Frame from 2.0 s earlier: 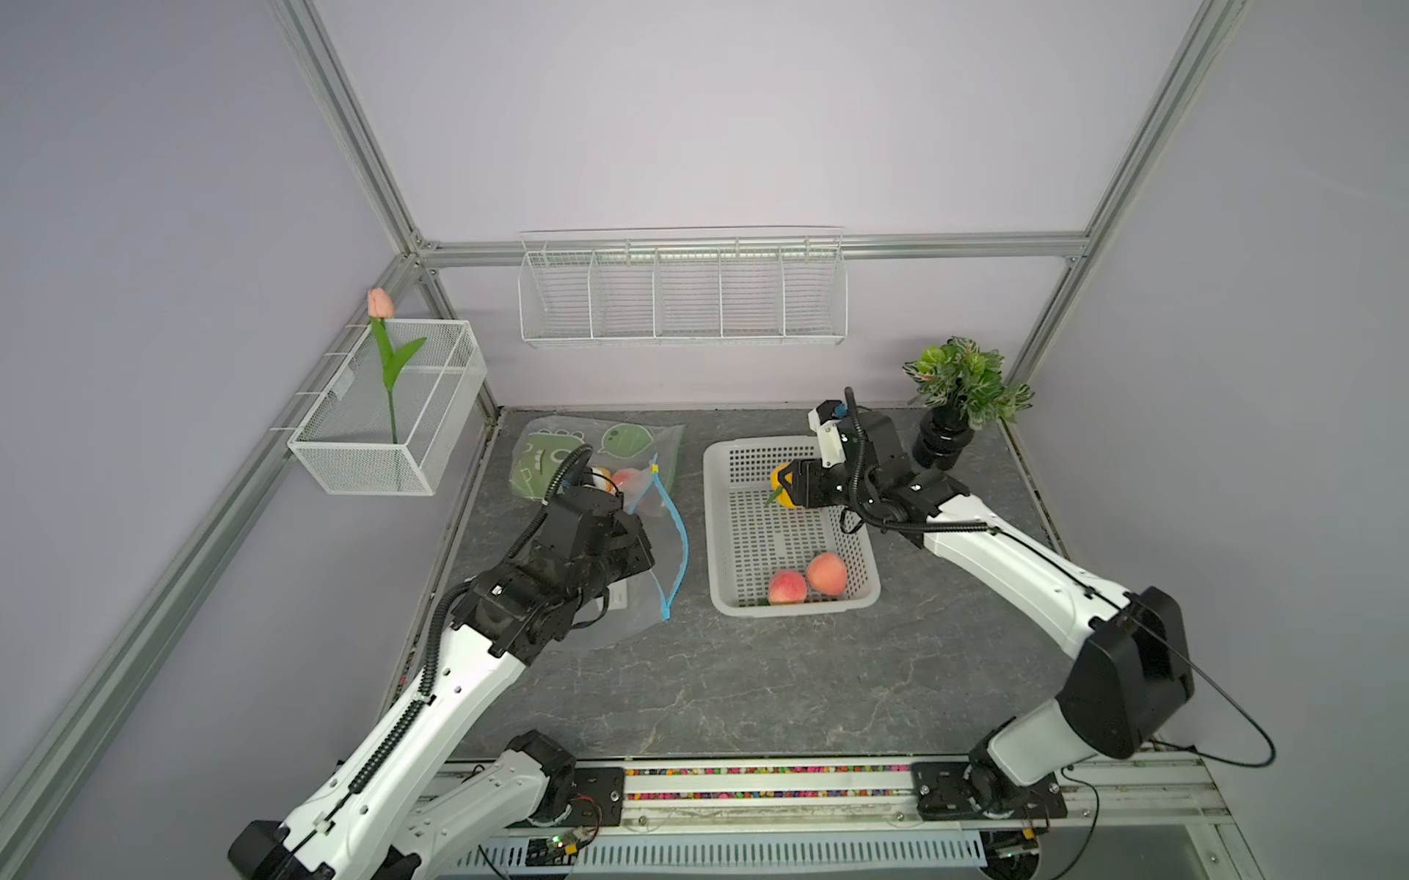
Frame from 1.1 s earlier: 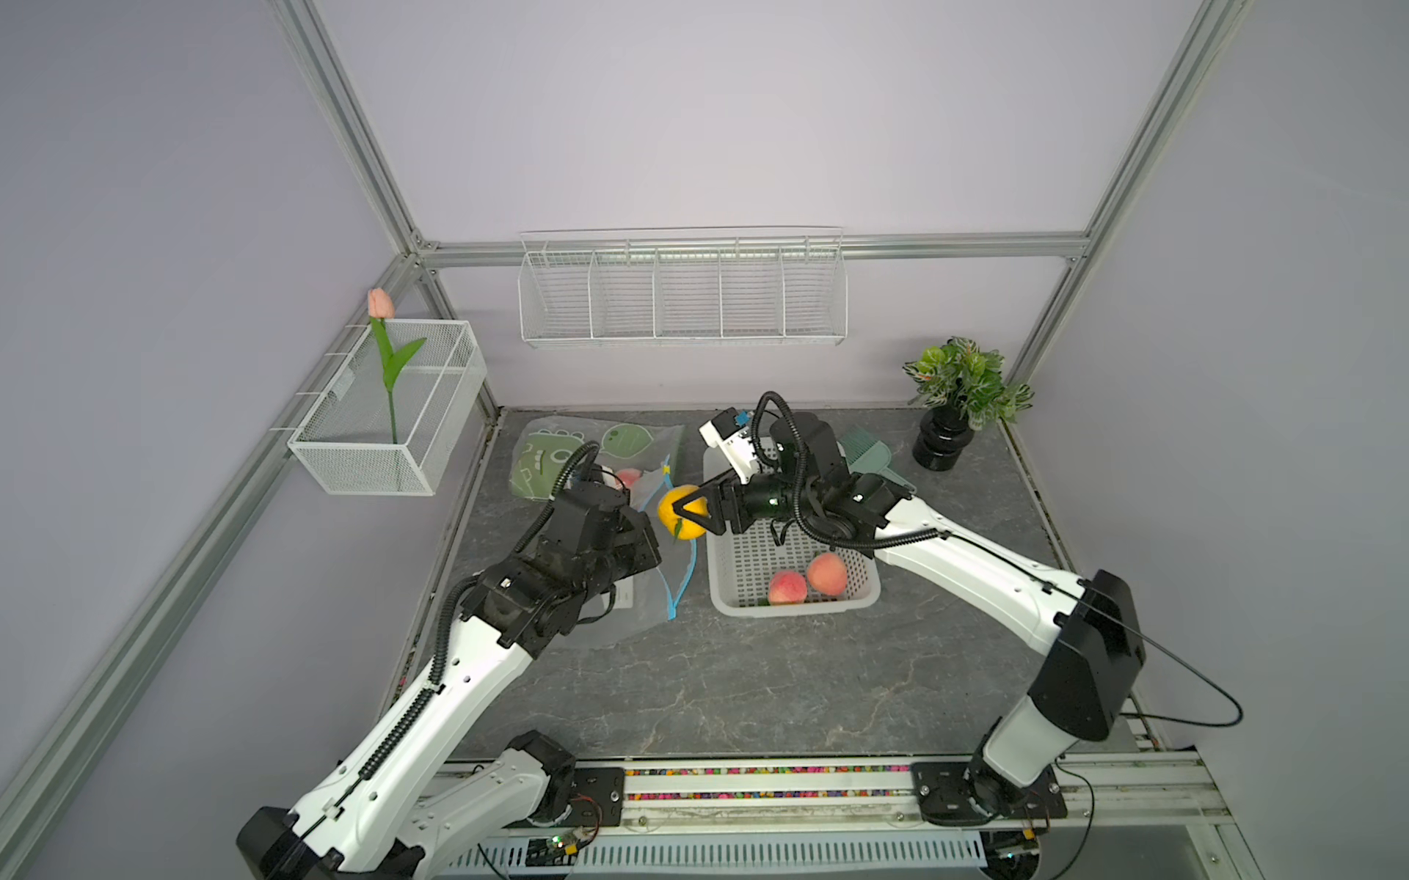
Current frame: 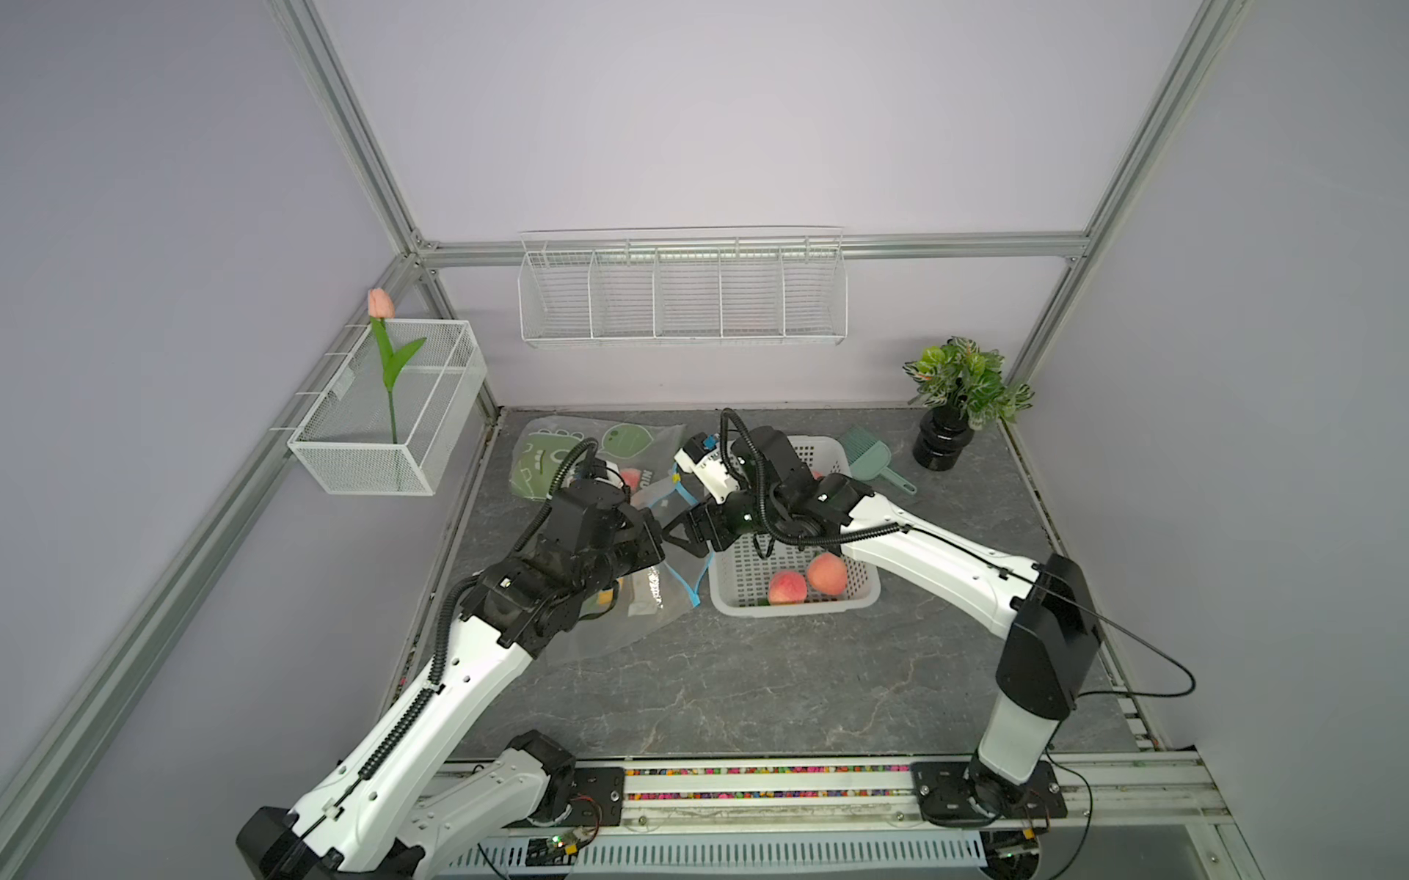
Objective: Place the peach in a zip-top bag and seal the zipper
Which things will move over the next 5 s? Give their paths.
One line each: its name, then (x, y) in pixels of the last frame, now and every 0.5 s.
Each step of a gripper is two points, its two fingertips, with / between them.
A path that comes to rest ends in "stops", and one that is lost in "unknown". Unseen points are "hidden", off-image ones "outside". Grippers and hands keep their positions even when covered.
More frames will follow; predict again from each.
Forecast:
pink peach: hidden hidden hidden (808, 497) (808, 497) (808, 500) (796, 490) (757, 487) (709, 509) (683, 525) (643, 599)
robot's right gripper: (662, 535)/(691, 514) (712, 502)/(752, 484) (780, 495)/(822, 488) (784, 485)/(824, 480) (785, 487)/(824, 481) (790, 490)/(822, 485) (785, 481)/(817, 479) (729, 493)/(755, 482) (687, 517)/(706, 500) (667, 538)/(688, 521) (660, 549)/(687, 526)

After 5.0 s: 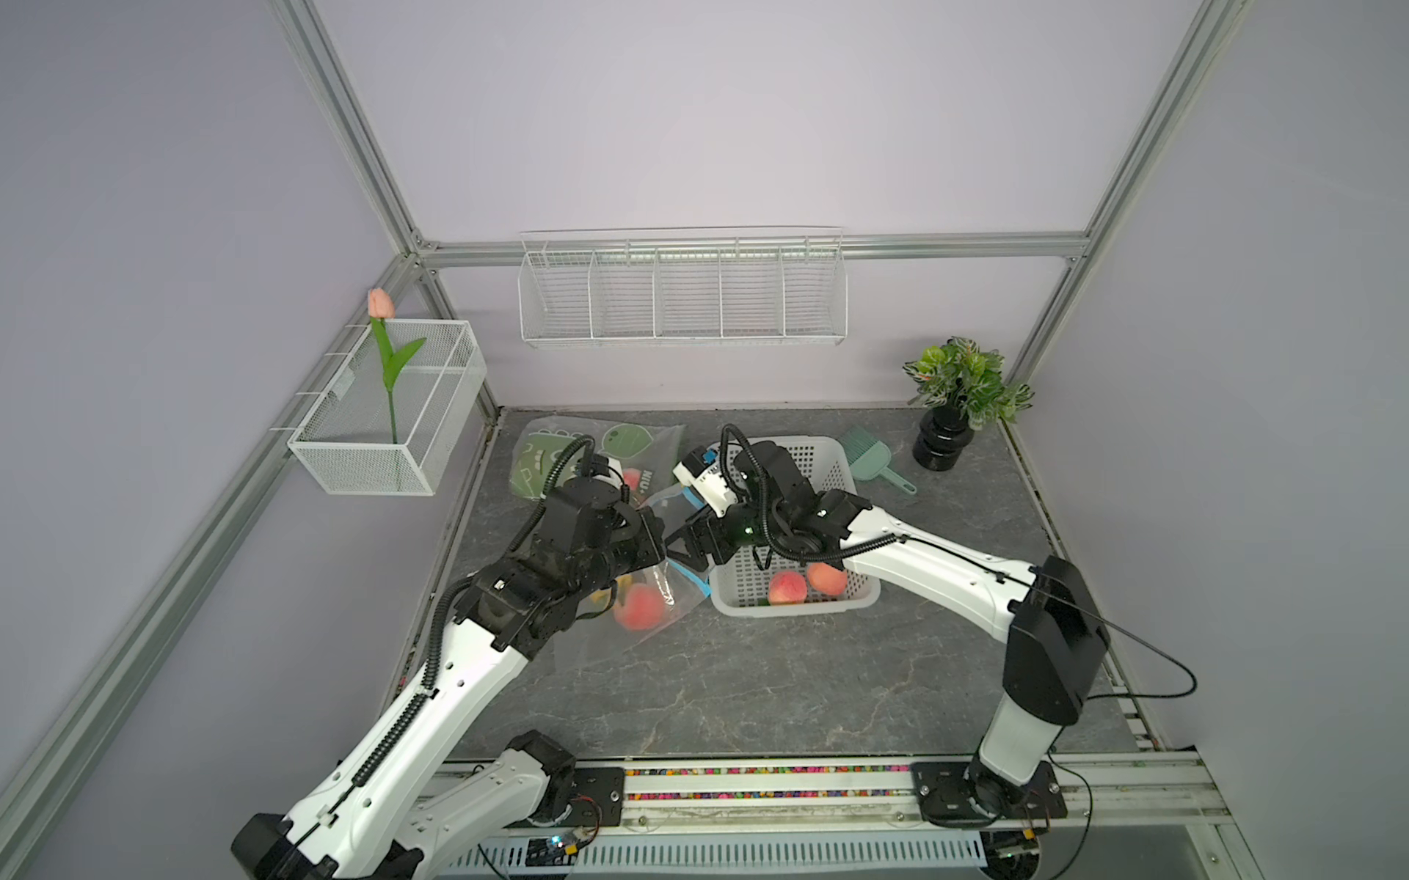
pink peach: (638, 607) (583, 634) (583, 634) (583, 634) (583, 634) (583, 634) (583, 634) (584, 633) (590, 631) stops
pink peach with leaf: (826, 574) (826, 574) (826, 574) (826, 574) (826, 574) (826, 574) (823, 564) (800, 513) (756, 520) (713, 526) (672, 550)
robot's right gripper: (660, 549)/(687, 525) (673, 539)/(701, 513) (749, 509)/(794, 495) (807, 543)/(853, 537) (810, 557)/(852, 552) (805, 568)/(846, 562) (804, 560)/(838, 556) (785, 502)/(818, 498) (710, 491)/(735, 477) (676, 520)/(700, 504) (672, 536)/(702, 517)

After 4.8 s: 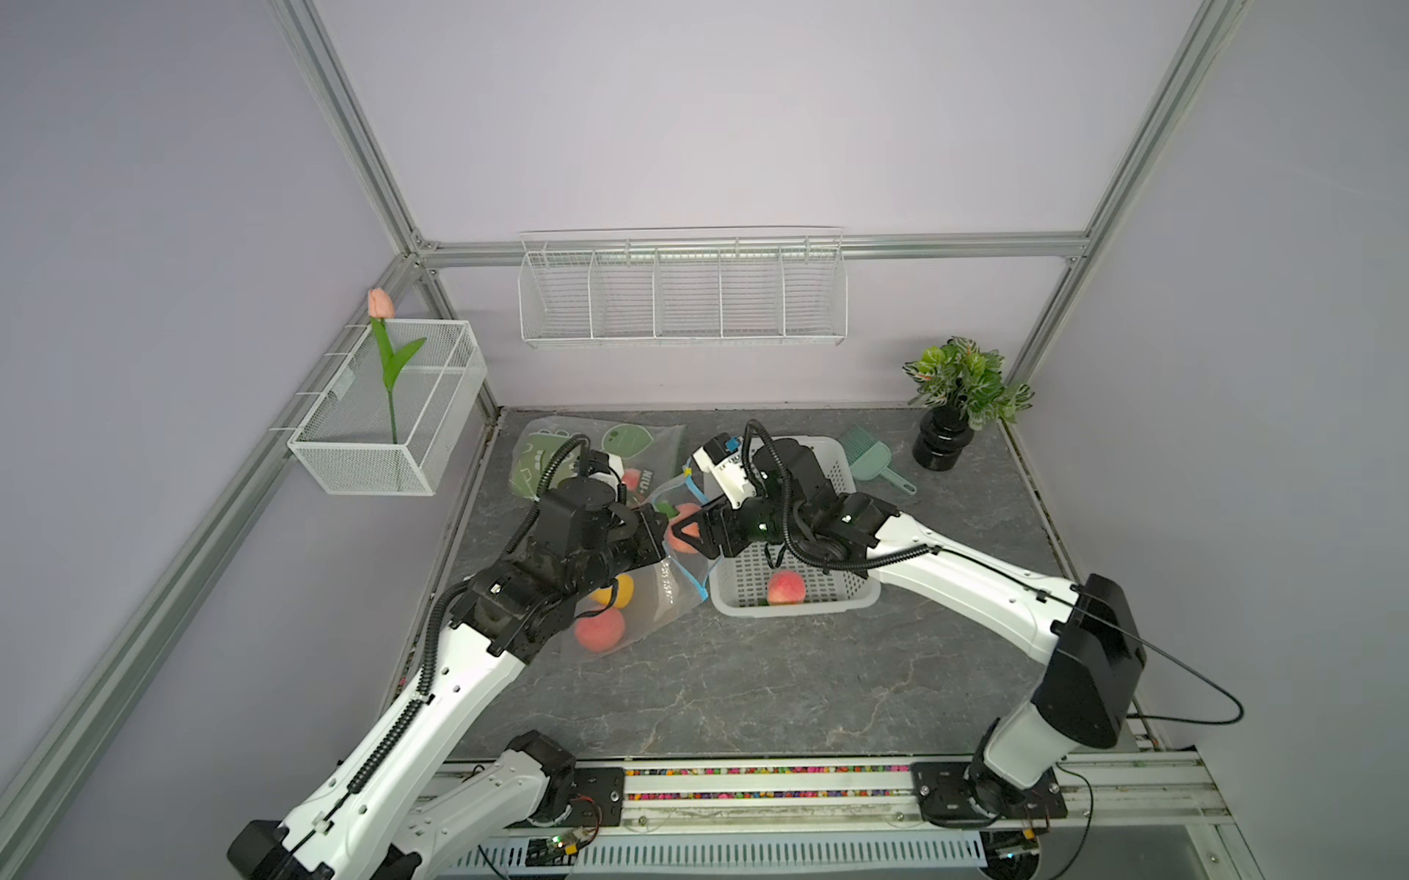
pink peach with leaf: (687, 530) (649, 580) (631, 603) stops
pink peach with leaf: (786, 587) (786, 587) (786, 587) (786, 587) (786, 587) (786, 587) (786, 587) (766, 534) (736, 494) (697, 500) (686, 535)
robot's right gripper: (674, 530)/(699, 514) (670, 537)/(701, 516) (686, 533)/(718, 509) (740, 541)/(781, 524) (759, 573)/(801, 560) (765, 585)/(807, 574) (768, 586)/(800, 577) (758, 529)/(790, 523) (719, 483)/(746, 470) (678, 502)/(704, 487) (669, 520)/(698, 504)

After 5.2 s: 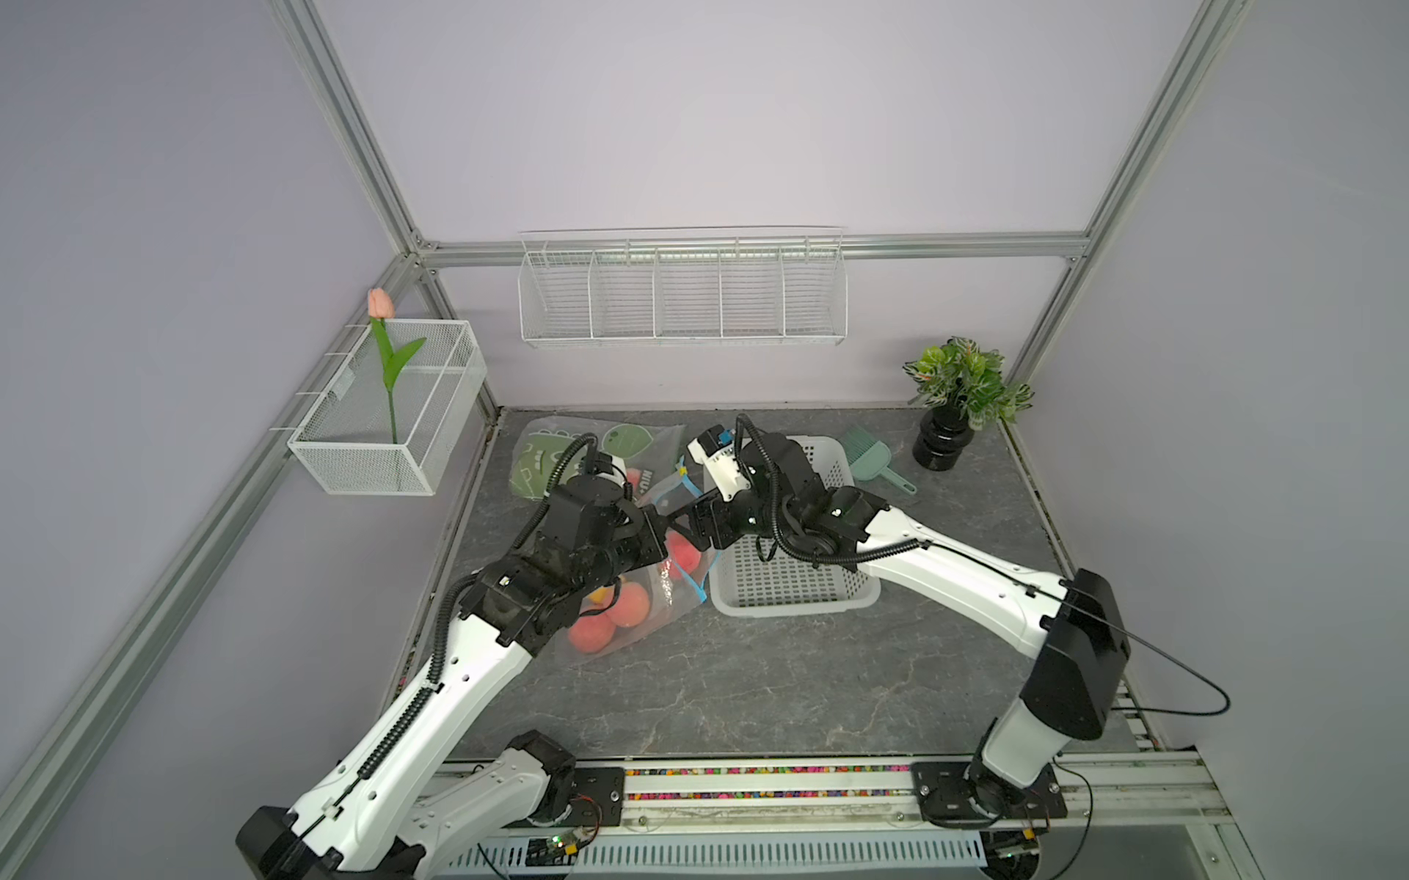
yellow peach: (603, 587) (603, 587) (610, 586) (652, 556) (678, 537) (678, 539) (678, 539) (677, 539) (675, 538) stops
pink peach: (590, 629) (588, 629) (593, 626) (630, 600) (654, 584) (654, 585) (654, 585) (651, 585) stops
pink peach with leaf: (627, 603) (625, 603) (630, 603) (657, 582) (673, 568) (672, 568) (672, 568) stops
pink peach with leaf: (683, 552) (638, 612) (637, 613) (656, 598) (669, 588) (667, 589) (667, 590) stops
clear zip-top bag with blue zipper: (634, 572) (634, 572) (634, 567) (651, 552) (663, 545) (663, 549) (663, 550) (661, 552) stops
robot's left gripper: (663, 522)/(664, 522) (663, 522)/(664, 522) (657, 531)/(658, 531) (634, 511)/(635, 511) (638, 522)/(639, 522) (643, 524)/(643, 524) (643, 524)/(643, 524) (643, 523)/(644, 524) (634, 517)/(645, 521) (626, 457)/(666, 477) (677, 461)/(699, 479)
robot's right gripper: (668, 521)/(699, 503) (668, 521)/(700, 501) (701, 492)/(736, 469) (729, 500)/(757, 466) (728, 514)/(740, 471) (713, 483)/(719, 443) (710, 486)/(711, 458) (710, 485)/(710, 465) (712, 478)/(712, 475) stops

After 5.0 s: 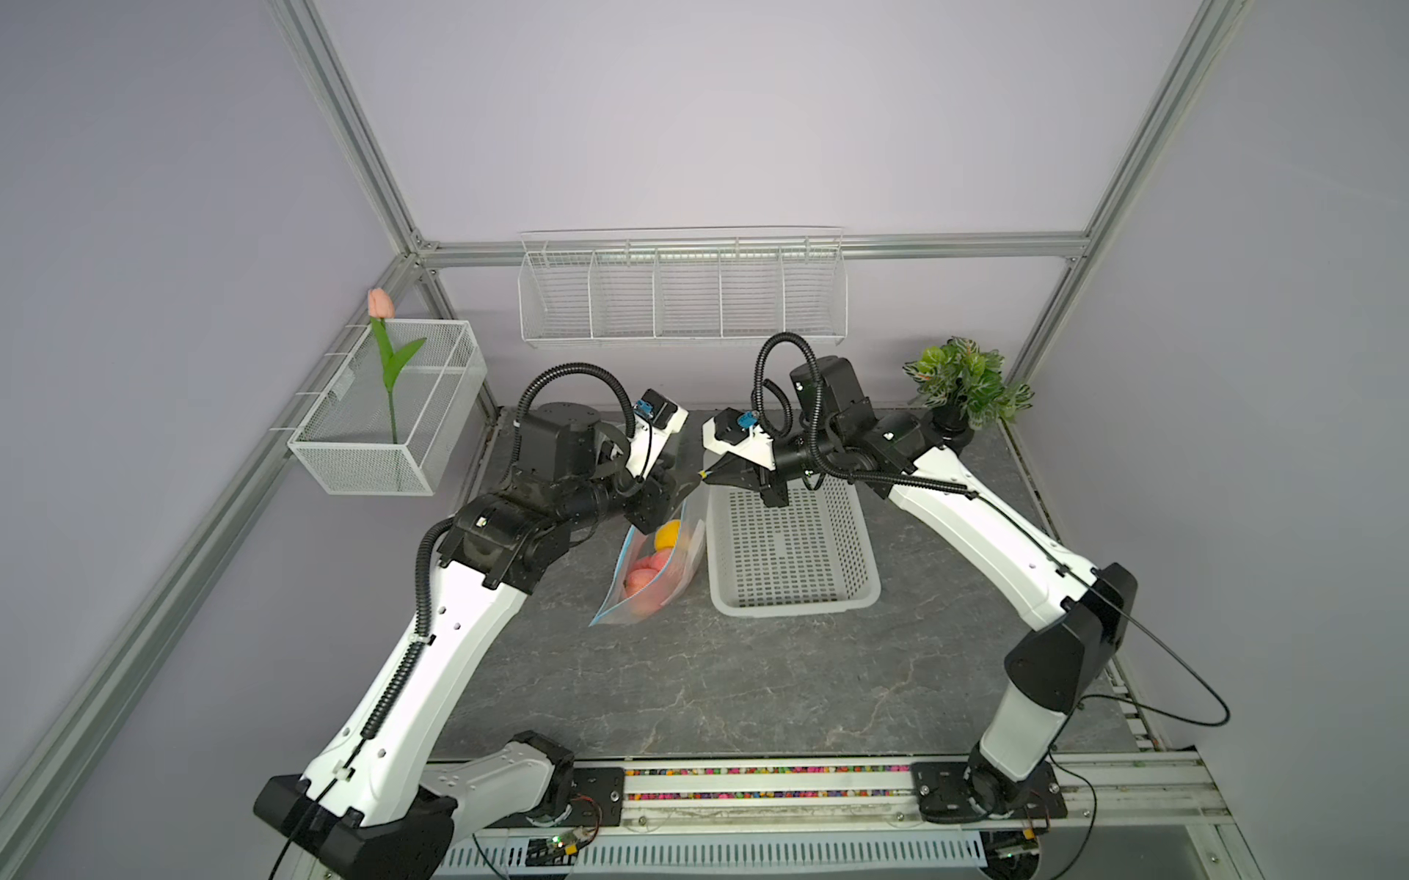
yellow peach: (665, 535) (665, 535) (664, 535) (663, 535) (668, 551) (672, 568) (669, 566) (670, 557) (671, 548) (671, 540) (669, 535)
pink peach with leaf: (661, 565) (661, 565) (660, 565) (658, 566) (668, 579) (679, 590) (678, 585) (679, 576) (680, 566) (680, 557) (678, 553)
clear zip-top bag with blue zipper: (652, 554) (652, 554) (652, 555) (651, 556) (651, 558) (650, 560) (646, 552) (650, 540) (655, 529) (658, 518) (656, 515)
robot's left gripper: (677, 461)/(699, 479) (688, 466)/(702, 479) (699, 476)/(703, 479) (694, 472)/(697, 475) (683, 470)/(686, 473) (671, 476)/(675, 478) (657, 487)/(660, 490) (651, 493)/(654, 495) (643, 501)/(647, 503) (638, 507)/(641, 509) (626, 517)/(630, 519)
robot's right gripper: (705, 481)/(705, 478) (704, 484)/(704, 481) (703, 484)/(703, 481) (699, 478)/(700, 475) (698, 468)/(698, 466) (697, 457)/(698, 454) (698, 450)/(699, 448) (703, 434)/(704, 432) (710, 417)/(712, 416) stops

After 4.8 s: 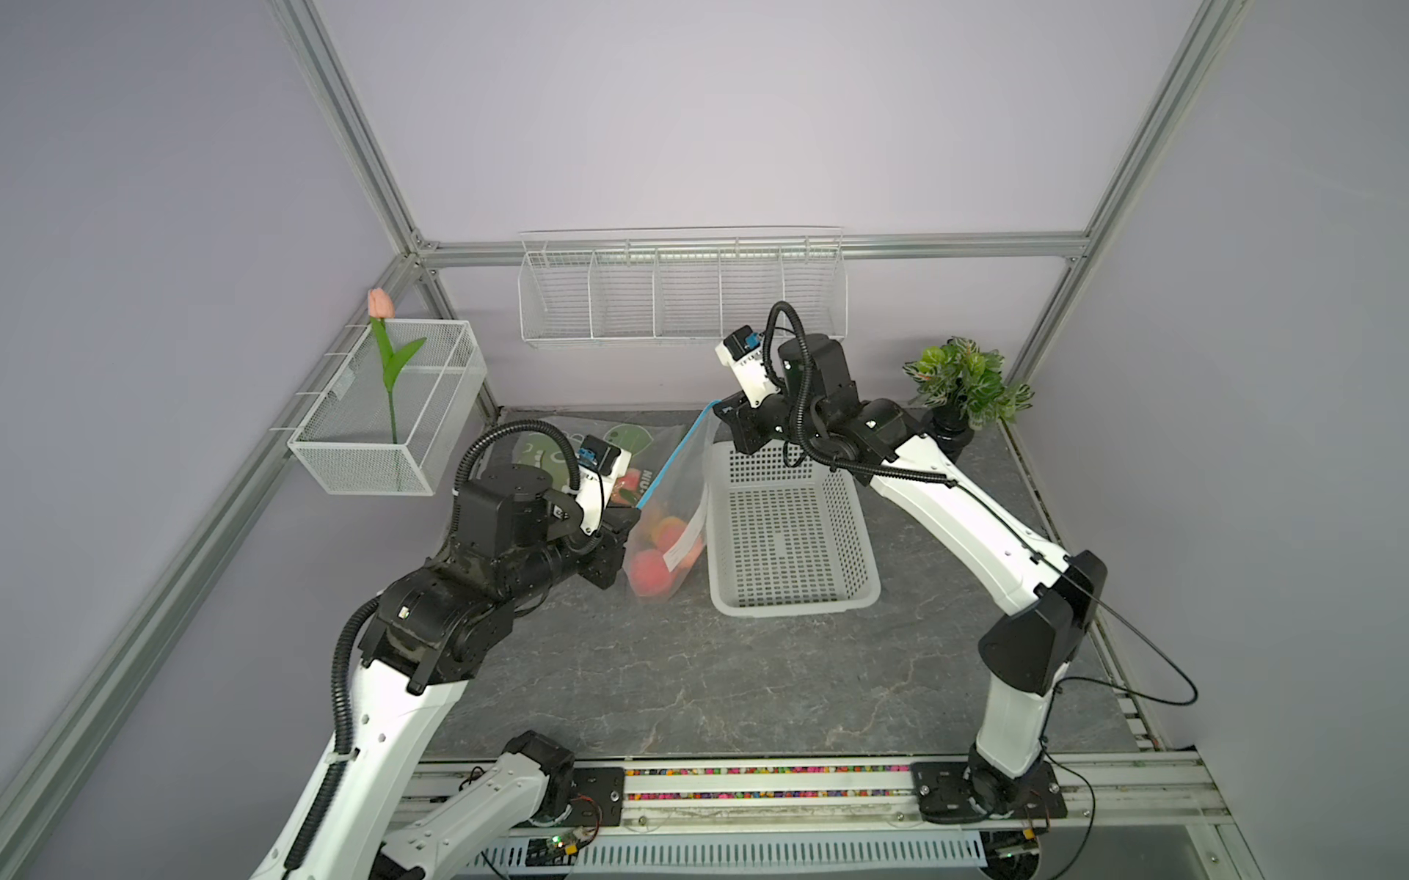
yellow peach: (669, 535) (668, 536) (670, 544) (673, 545) (674, 543) (674, 543) (674, 543) (635, 555) hidden hidden (487, 574)
pink peach: (647, 572) (647, 574) (647, 580) (647, 583) (647, 583) (647, 583) (652, 585) (617, 595) (537, 610) (512, 625) hidden
pink peach with leaf: (678, 552) (678, 554) (681, 559) (683, 560) (683, 559) (683, 559) (685, 561) (652, 563) (558, 565) hidden hidden
pink peach with leaf: (663, 568) (663, 569) (664, 574) (665, 575) (665, 574) (665, 574) (667, 574) (634, 588) (551, 595) hidden (559, 618)
clear zip-top bag with blue zipper: (656, 515) (656, 516) (656, 521) (656, 524) (656, 524) (656, 524) (656, 524) (615, 527) (537, 549) (514, 573) (534, 585)
robot's left gripper: (632, 512)/(636, 514) (620, 522)/(624, 524) (614, 516)/(629, 524) (625, 466)/(657, 480) (648, 463)/(667, 470) (659, 465)/(660, 465) (657, 468)/(658, 469) (596, 468)/(597, 468) (493, 486)/(494, 486) (518, 498)/(519, 497) (601, 529)/(602, 529)
robot's right gripper: (717, 408)/(719, 407) (717, 410)/(719, 409) (712, 425)/(713, 423) (706, 431)/(708, 429) (704, 432)/(706, 430) (704, 432)/(706, 430) (700, 436)/(710, 426) (708, 441)/(742, 403) (722, 443)/(758, 407) (723, 447)/(759, 412) (737, 464)/(773, 430)

